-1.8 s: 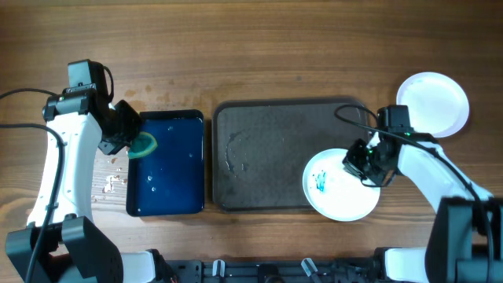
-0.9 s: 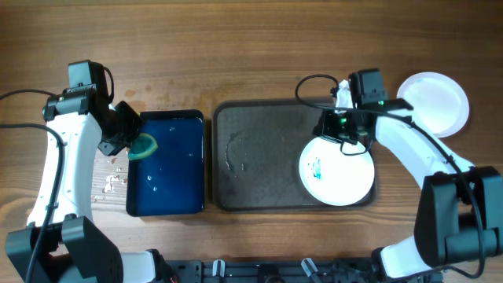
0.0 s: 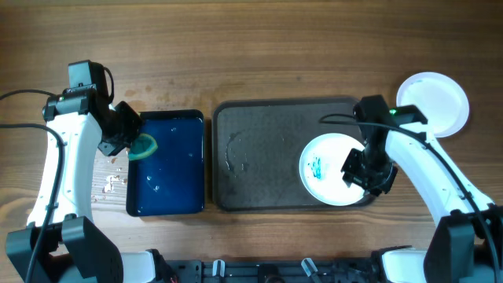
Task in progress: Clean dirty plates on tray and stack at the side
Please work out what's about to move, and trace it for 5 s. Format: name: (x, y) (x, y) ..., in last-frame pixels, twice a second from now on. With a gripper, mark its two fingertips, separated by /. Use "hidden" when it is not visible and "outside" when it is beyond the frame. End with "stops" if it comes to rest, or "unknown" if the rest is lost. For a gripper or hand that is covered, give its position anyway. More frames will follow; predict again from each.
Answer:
white plate with blue stain: (336, 170) (336, 170) (336, 170) (336, 170) (317, 146) (300, 148) (297, 151) (295, 154) stops
green and yellow sponge: (140, 143) (140, 143) (140, 143) (140, 143) (143, 142) (189, 123) (260, 140) (294, 155) (283, 157) (281, 155) (298, 159)
robot's left gripper: (134, 136)/(134, 136) (134, 136)/(134, 136) (134, 136)/(134, 136) (134, 137)/(134, 137) (139, 136)/(139, 136) (190, 121)/(191, 121) (268, 137)/(268, 137) (306, 157)/(306, 157) (267, 154)/(268, 154) (284, 151)/(284, 151) (311, 162)/(311, 162)
robot's right gripper: (350, 188)/(363, 195) (360, 196)/(370, 203) (359, 187)/(369, 194) (360, 194)/(364, 198) (345, 163)/(346, 163) (334, 157)/(334, 157) (327, 161)/(328, 161) (327, 161)/(327, 161) (326, 163)/(326, 163) stops

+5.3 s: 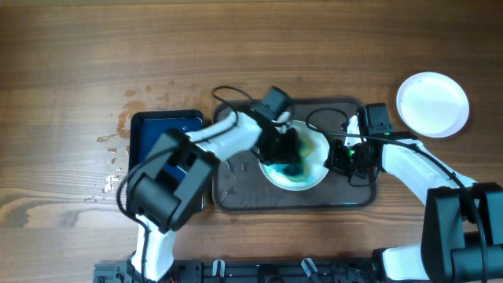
green and yellow sponge: (296, 159) (279, 151) (303, 160) (296, 159) (280, 146) (289, 139) (299, 132) (303, 128) (296, 134) (287, 144) (283, 151)
robot's left gripper: (296, 161)/(296, 161) (279, 152)/(279, 152) (314, 165)/(314, 165) (286, 157)/(286, 157) (278, 143)/(278, 143) (287, 138)/(287, 138) (295, 128)/(295, 128) (305, 116)/(305, 116) (288, 130)/(288, 131) (294, 139)/(294, 139) (286, 155)/(286, 156)

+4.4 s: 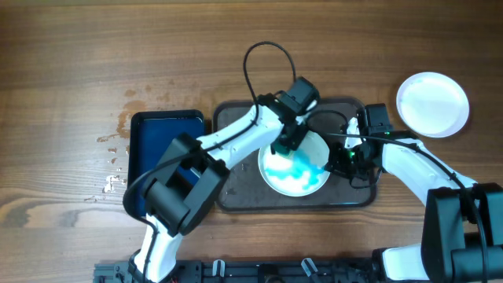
white plate with blue stain: (295, 161) (295, 161) (295, 161) (295, 161) (295, 161) (295, 161) (295, 161) (295, 161) (294, 159) (293, 153) (318, 124)
green and yellow sponge: (288, 143) (284, 149) (280, 156) (278, 160) (280, 161) (288, 164) (298, 162) (302, 164) (286, 155) (236, 126) (203, 116)
robot's left gripper: (290, 136)/(291, 136) (289, 154)/(289, 154) (282, 154)/(282, 154) (282, 157)/(282, 157) (282, 156)/(282, 156) (288, 158)/(288, 158) (303, 152)/(303, 153) (306, 160)/(306, 160) (303, 158)/(303, 158) (238, 119)/(238, 119) (195, 108)/(195, 108)
robot's right gripper: (327, 169)/(327, 169) (327, 169)/(327, 169) (327, 169)/(327, 169) (327, 169)/(327, 169) (327, 169)/(327, 169) (327, 169)/(327, 169) (327, 169)/(327, 169) (327, 169)/(327, 169) (327, 169)/(327, 169) (325, 162)/(325, 162) (349, 126)/(349, 126)

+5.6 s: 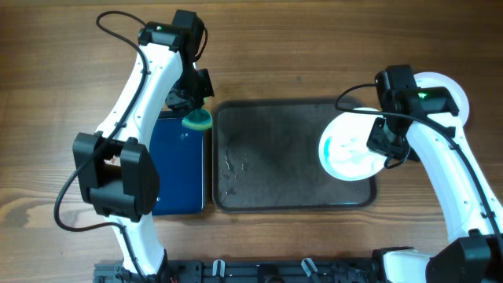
white plate with blue stain: (356, 144) (345, 125) (333, 121) (328, 121) (329, 123) (328, 124) (326, 123) (323, 120) (323, 121) stops
green and yellow sponge: (198, 115) (220, 112) (281, 113) (337, 122) (334, 129) (323, 133) (311, 131) (313, 121) (330, 120) (340, 126) (319, 132)
robot's left gripper: (197, 107)/(197, 107) (213, 105)/(213, 105) (287, 109)/(287, 109) (339, 117)/(339, 117) (344, 124)/(344, 124) (322, 129)/(322, 129) (310, 128)/(310, 128) (309, 113)/(310, 113) (334, 114)/(334, 114) (342, 125)/(343, 125) (317, 129)/(317, 129)
robot's right gripper: (393, 152)/(393, 152) (378, 128)/(379, 128) (369, 128)/(369, 128) (365, 127)/(365, 127) (365, 128)/(366, 128) (362, 129)/(363, 129) (361, 129)/(362, 129) stops

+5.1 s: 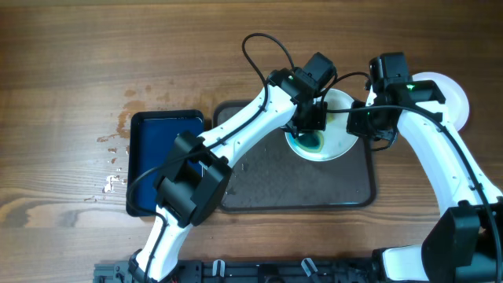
white plate with blue stain: (321, 124) (298, 129) (275, 135) (252, 140) (213, 130) (174, 121) (155, 110) (158, 110) (167, 104) (255, 86) (363, 67)
green and yellow sponge: (314, 134) (260, 122) (206, 111) (152, 99) (109, 105) (66, 111) (38, 117) (38, 118) (40, 118) (88, 107) (148, 93)
robot's left gripper: (313, 128)/(313, 128) (299, 117)/(299, 117) (239, 89)/(240, 89) (145, 88)/(145, 88) (79, 99)/(79, 99) (39, 112)/(39, 111) (26, 115)/(26, 114) (30, 115)/(30, 115) (31, 115)/(31, 115) (34, 115)/(34, 115) (114, 84)/(114, 84)
robot's right gripper: (358, 130)/(359, 130) (358, 130)/(358, 130) (351, 123)/(351, 123) (285, 132)/(285, 132) (233, 107)/(233, 106) (190, 90)/(190, 90) (159, 88)/(159, 88) (167, 90)/(167, 89) (171, 91)/(171, 91) (211, 101)/(212, 101) (383, 56)/(383, 56)

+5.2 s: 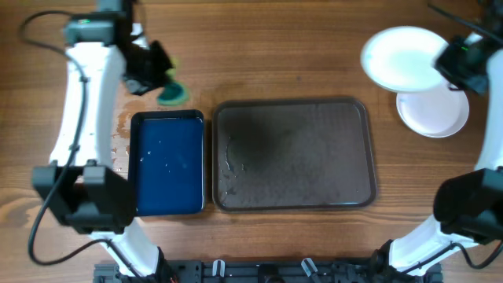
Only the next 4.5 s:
white plate with blue stain: (406, 59) (429, 118) (431, 106) stops
green and yellow sponge: (172, 87) (192, 95) (192, 98) (191, 99) (190, 99) (181, 115) (182, 156) (180, 167) stops
robot's left gripper: (166, 81)/(166, 81) (190, 88)/(190, 88) (190, 91)/(190, 91) (188, 91)/(188, 91) (188, 91)/(188, 91) (179, 104)/(180, 104) (180, 158)/(180, 158) (160, 173)/(194, 159) (148, 140)/(187, 122) (127, 139)/(179, 129)
robot's right gripper: (446, 76)/(446, 76) (455, 145)/(455, 145) (454, 127)/(460, 140) (456, 106)/(456, 106) (420, 116)/(420, 116) (438, 75)/(439, 76) (399, 62)/(403, 64) (383, 64)/(401, 69) (382, 63)/(403, 65) (425, 77)/(449, 74)

